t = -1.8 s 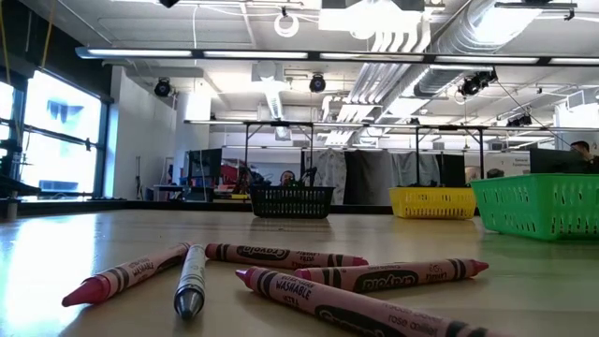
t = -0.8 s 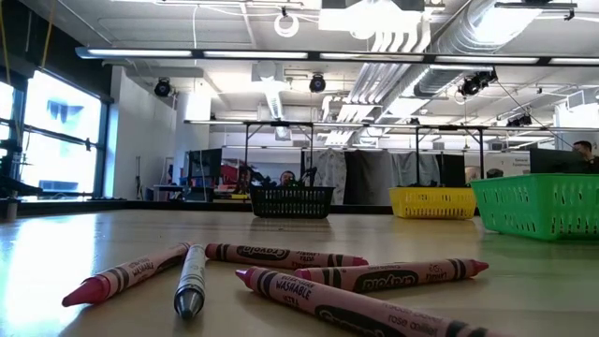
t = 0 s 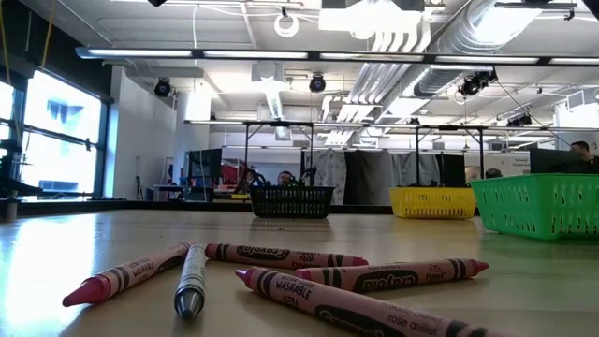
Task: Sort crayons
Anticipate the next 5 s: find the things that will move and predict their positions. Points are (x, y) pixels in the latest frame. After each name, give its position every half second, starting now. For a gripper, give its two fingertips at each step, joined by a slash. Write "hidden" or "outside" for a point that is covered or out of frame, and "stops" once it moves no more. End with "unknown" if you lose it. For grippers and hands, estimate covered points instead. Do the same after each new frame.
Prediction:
pink crayon: hidden (560, 70) (529, 112) (541, 149) hidden hidden hidden hidden hidden hidden hidden
robot's left gripper: outside outside outside outside outside (211, 21)/(215, 11) outside outside outside outside outside
robot's right gripper: outside (561, 76)/(561, 77) (498, 104)/(498, 104) (539, 151)/(539, 151) (579, 178)/(578, 180) (543, 158)/(538, 161) (477, 93)/(477, 106) (478, 93)/(476, 106) (490, 106)/(485, 116) (480, 115)/(475, 124) (473, 118)/(470, 126)

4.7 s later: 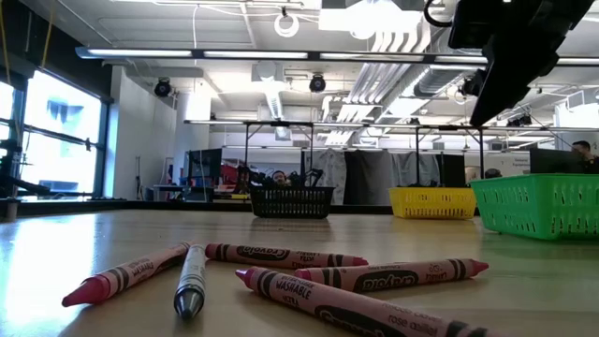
red crayon: hidden hidden hidden hidden (221, 63) (287, 45) (294, 50) (292, 53) (291, 56) (294, 57) (302, 58)
robot's left gripper: outside outside outside outside (252, 51)/(252, 51) (294, 42)/(294, 42) (293, 46)/(293, 46) (293, 47)/(293, 47) (292, 51)/(292, 51) (295, 51)/(295, 51) (303, 52)/(303, 52)
robot's right gripper: (476, 117)/(473, 125) (473, 118)/(470, 126) (470, 116)/(467, 125) (453, 89)/(452, 99) (405, 60)/(408, 67) (350, 38)/(352, 48) (326, 50)/(331, 59) (322, 52)/(327, 62) (319, 75)/(325, 85) (311, 59)/(320, 79) (303, 58)/(311, 79)

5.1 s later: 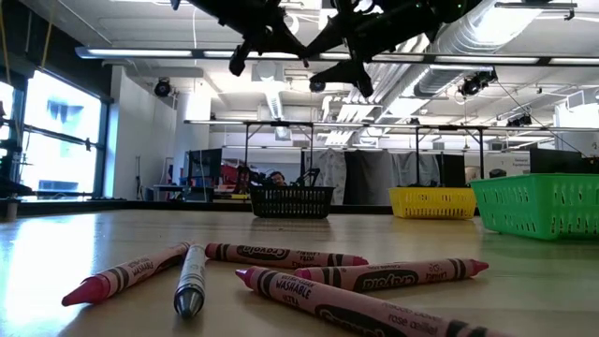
red crayon: (304, 58) (305, 59) (306, 61) (334, 88) (397, 148) (421, 184) hidden hidden hidden hidden hidden
robot's left gripper: (304, 51)/(304, 51) (308, 57)/(308, 57) (309, 58)/(309, 58) (308, 61)/(313, 54) (308, 67)/(315, 58) (308, 68)/(314, 59) (278, 103)/(285, 93) (116, 82)/(134, 69) outside outside outside
robot's right gripper: (301, 59)/(310, 80) (298, 55)/(307, 76) (301, 63)/(303, 67) (306, 71)/(306, 72) (397, 152)/(398, 152) (422, 184)/(425, 185) (403, 134)/(410, 143) (418, 60)/(419, 74) (420, 36)/(423, 52) (444, 11)/(447, 30) (451, 5)/(452, 26)

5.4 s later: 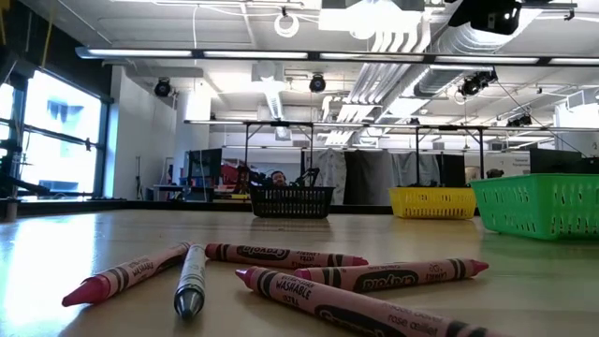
gray crayon: hidden hidden (178, 106) (266, 113) hidden hidden hidden hidden hidden hidden hidden
pink crayon: (127, 274) (127, 274) (127, 274) (127, 274) (127, 274) (127, 274) (127, 274) (127, 274) (119, 273) (54, 265) (0, 243)
gray crayon: (191, 281) (191, 281) (191, 281) (191, 281) (191, 281) (191, 281) (191, 281) (191, 281) (191, 281) (193, 279) (218, 275)
robot's left gripper: outside outside (136, 129)/(136, 129) (294, 93)/(294, 93) (282, 157)/(282, 157) (299, 154)/(307, 150) (285, 106)/(292, 93) (144, 168)/(155, 156) (131, 237)/(142, 229) (158, 273)/(173, 268) (154, 273)/(170, 267)
robot's right gripper: (451, 5)/(452, 26) (452, 4)/(454, 25) (451, 3)/(453, 23) (435, 36)/(438, 50) (446, 49)/(449, 58) (445, 57)/(448, 64) (447, 58)/(452, 66) (445, 56)/(452, 65) (456, 49)/(462, 61) (462, 55)/(467, 66) (465, 55)/(468, 66)

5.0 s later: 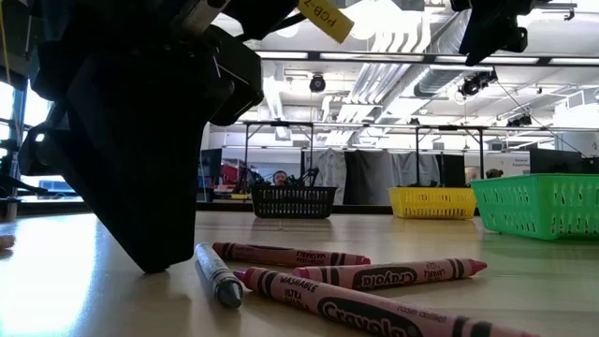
pink crayon: (291, 256) (291, 256) (291, 256) (291, 256) (292, 256) (293, 256) (298, 251) (337, 164) (404, 8) (400, 15) (392, 30)
robot's left gripper: (154, 273)/(170, 267) (141, 230)/(156, 213) (295, 199)/(314, 188) (266, 205)/(284, 188) (285, 219)/(269, 222) (273, 284)/(252, 302) (259, 305)/(258, 306) (361, 127)/(361, 127) outside (401, 15)/(401, 15) (397, 31)/(397, 31)
robot's right gripper: (465, 55)/(468, 66) (466, 56)/(467, 66) (466, 56)/(467, 66) (466, 56)/(467, 66) (466, 56)/(467, 66) (466, 56)/(467, 66) (465, 55)/(466, 65) (464, 55)/(466, 65) (444, 41)/(446, 53) (443, 39)/(444, 51) (436, 43)/(439, 54)

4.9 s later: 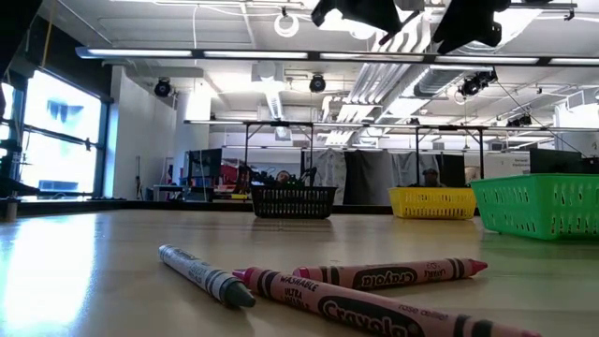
pink crayon: (400, 27) (360, 40) (330, 36) (339, 34) (370, 26) (382, 17) (385, 14) (393, 23) (450, 81) (556, 147) hidden
robot's left gripper: (397, 29)/(397, 29) (368, 37)/(368, 37) (322, 41)/(322, 41) (333, 34)/(333, 34) (373, 28)/(373, 28) (381, 17)/(381, 17) (385, 14)/(385, 14) (382, 17)/(386, 15) (372, 38)/(386, 26) (372, 39)/(385, 27) (304, 94)/(316, 85)
robot's right gripper: (437, 43)/(440, 54) (413, 37)/(419, 46) (418, 64)/(425, 72) (405, 16)/(406, 33) outside/(397, 15) outside/(396, 18) outside/(385, 19) (385, 6)/(385, 9) (442, 102)/(443, 104) (521, 144)/(525, 151) (543, 121)/(546, 142)

